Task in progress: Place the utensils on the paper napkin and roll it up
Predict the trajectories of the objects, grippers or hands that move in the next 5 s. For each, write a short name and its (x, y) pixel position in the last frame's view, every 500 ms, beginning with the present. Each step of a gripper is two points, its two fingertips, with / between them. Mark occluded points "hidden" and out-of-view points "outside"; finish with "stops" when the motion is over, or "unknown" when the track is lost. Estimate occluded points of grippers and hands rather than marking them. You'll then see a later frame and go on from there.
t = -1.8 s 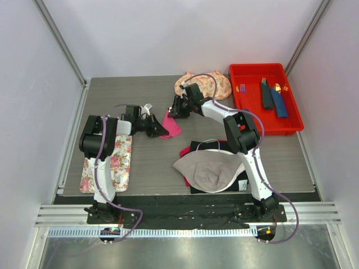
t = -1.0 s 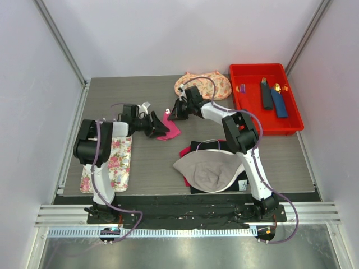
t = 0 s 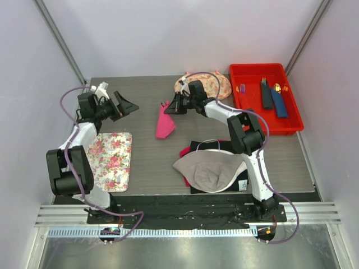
pink napkin utensil roll: (165, 122) (165, 117) (165, 115) (165, 114) (163, 118) (163, 118) (162, 115) (159, 110) (157, 105) stops
robot's left gripper: (129, 112)/(138, 107) (117, 92)/(128, 95) (129, 98)/(138, 108) (154, 104)/(159, 114) (159, 104)/(160, 110) (160, 109)/(161, 113) (161, 110)/(161, 110) (156, 102)/(156, 102) (154, 96)/(154, 96) (154, 95)/(154, 96) (161, 97)/(161, 97)
robot's right gripper: (165, 113)/(165, 113) (162, 103)/(162, 103) (163, 93)/(163, 93) (160, 102)/(160, 102) (157, 108)/(157, 108) (156, 107)/(156, 107) (155, 105)/(155, 105) (164, 96)/(166, 91) (174, 103)/(176, 100) (175, 102)/(175, 102) (162, 110)/(162, 110)

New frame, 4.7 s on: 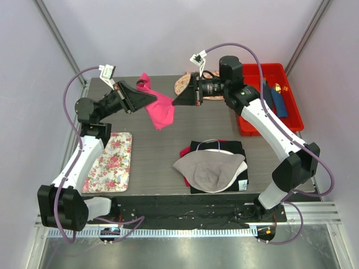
robot's right gripper: (173, 103)/(173, 103) (158, 111)/(158, 111) (151, 112)/(151, 112) (152, 113)/(152, 113) (178, 105)/(180, 104) (177, 103)/(181, 97) (160, 114)/(166, 107) (155, 113)/(158, 109) (154, 112)/(154, 112) stops

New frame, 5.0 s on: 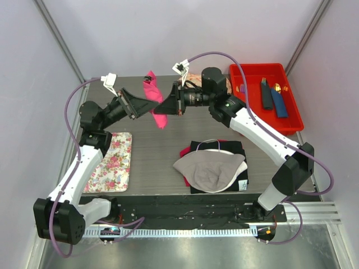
pink napkin utensil roll: (155, 100) (155, 99) (155, 96) (155, 100) (156, 98) (157, 100) (159, 103) (161, 104) (163, 103) (162, 99) (162, 98)
robot's left gripper: (157, 102)/(158, 102) (158, 100)/(158, 100) (158, 98)/(158, 98) (158, 102)/(158, 102) (158, 99)/(158, 99) (159, 101)/(159, 101) (162, 106)/(162, 106) (164, 106)/(164, 106) (165, 105)/(165, 105) (165, 99)/(165, 99) (164, 98)/(164, 98)
robot's right gripper: (155, 111)/(155, 110) (155, 111)/(156, 109) (157, 118)/(158, 116) (157, 121)/(159, 119) (160, 123)/(164, 117) (159, 119)/(160, 117) (164, 98)/(167, 93) (157, 99)/(157, 99) (160, 96)/(164, 93) (166, 107)/(168, 105) (161, 109)/(163, 107)

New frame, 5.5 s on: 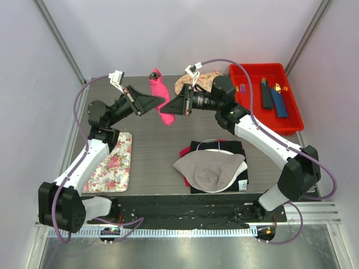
pink napkin utensil roll: (162, 98) (176, 91) (229, 86) (254, 95) (255, 101) stops
robot's left gripper: (164, 98)/(164, 98) (164, 98)/(165, 98) (163, 109)/(168, 110) (163, 112)/(168, 114) (161, 115)/(167, 117) (160, 117)/(166, 117) (159, 116)/(164, 117) (159, 116)/(164, 116) (159, 116)/(164, 116) (156, 116)/(164, 115) (134, 94)/(147, 89)
robot's right gripper: (161, 110)/(161, 110) (176, 102)/(177, 102) (229, 96)/(229, 96) (252, 105)/(254, 105) (254, 109)/(255, 109) (253, 110)/(255, 110) (253, 108)/(258, 109) (254, 107)/(261, 108) (254, 107)/(263, 109) (254, 99)/(264, 102) (258, 78)/(271, 81)

